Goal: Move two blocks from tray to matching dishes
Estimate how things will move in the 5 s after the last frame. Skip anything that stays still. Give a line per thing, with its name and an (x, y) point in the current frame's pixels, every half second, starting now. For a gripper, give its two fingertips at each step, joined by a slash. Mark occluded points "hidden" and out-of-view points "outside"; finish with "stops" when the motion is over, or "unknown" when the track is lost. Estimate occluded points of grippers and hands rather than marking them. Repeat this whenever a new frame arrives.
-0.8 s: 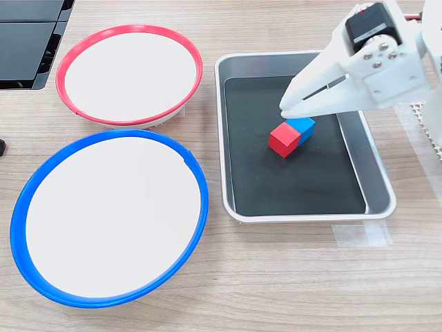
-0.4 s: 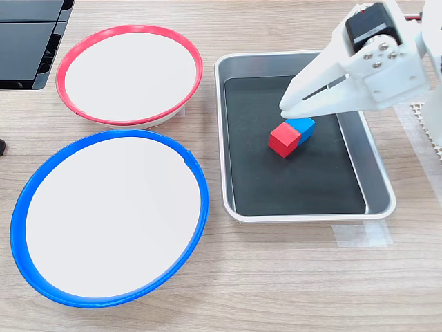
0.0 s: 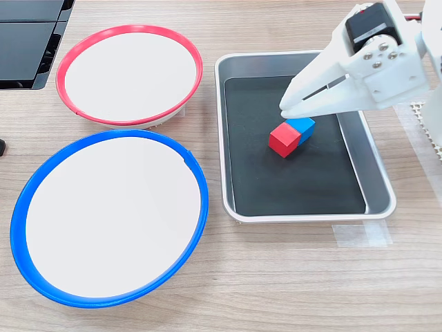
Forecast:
blue cube: (300, 128) (300, 128) (300, 128) (298, 135) (296, 140) (294, 137) (291, 135) (294, 133) (299, 133) (240, 146) (126, 187)
red cube: (285, 140) (285, 140) (285, 140) (279, 143) (274, 145) stops
white robot gripper: (281, 107)/(282, 115) (291, 117)/(294, 124) (296, 91)/(341, 111) (296, 110)/(323, 123) (292, 125)/(308, 133) (272, 124)/(304, 140) (251, 124)/(300, 147) (261, 125)/(305, 145) (277, 127)/(311, 141) (223, 142)/(257, 150) (115, 172)/(146, 176)

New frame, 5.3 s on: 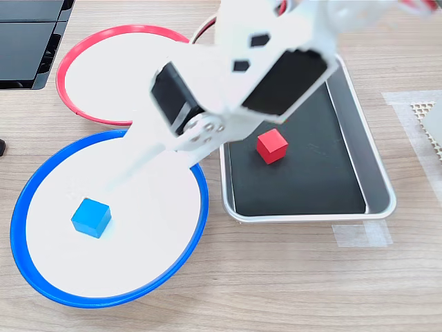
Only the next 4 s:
red cube: (271, 146) (271, 146) (275, 144) (186, 67) (141, 69) (119, 91) stops
white robot gripper: (99, 185)/(109, 190) (226, 152)/(256, 133) (260, 154)/(284, 133) (167, 76)/(200, 70) (151, 40)/(175, 41) (183, 40)/(193, 47) (279, 109)/(281, 118) stops

